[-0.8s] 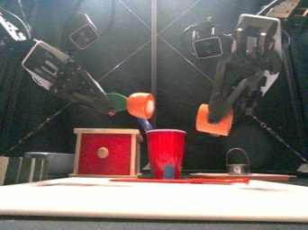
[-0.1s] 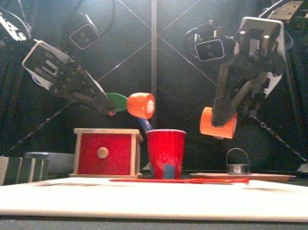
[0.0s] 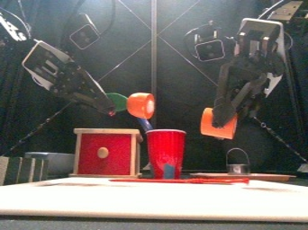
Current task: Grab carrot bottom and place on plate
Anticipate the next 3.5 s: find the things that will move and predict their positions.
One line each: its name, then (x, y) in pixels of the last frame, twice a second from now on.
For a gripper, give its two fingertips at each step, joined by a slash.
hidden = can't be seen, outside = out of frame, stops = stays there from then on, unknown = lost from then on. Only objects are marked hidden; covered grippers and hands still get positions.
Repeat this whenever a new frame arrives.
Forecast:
orange toy carrot segment: (218, 124) (221, 126) (223, 147) (224, 159) (221, 164) (217, 169) stops
toy carrot top with green leaves: (132, 105) (132, 105) (132, 105) (132, 105) (132, 106) (133, 116) (138, 128) (146, 130)
left gripper: (112, 113)/(115, 108) (112, 113)/(115, 108) (112, 114)/(115, 108) (112, 114)/(115, 108) (112, 114)/(115, 109) (112, 123)/(114, 118) (115, 133)/(118, 129) (125, 136)/(128, 130)
right gripper: (217, 126)/(221, 137) (217, 130)/(222, 133) (219, 150)/(223, 153) (219, 163)/(224, 165) (216, 163)/(225, 165) (209, 160)/(224, 162) (197, 144)/(210, 150) (178, 122)/(187, 133)

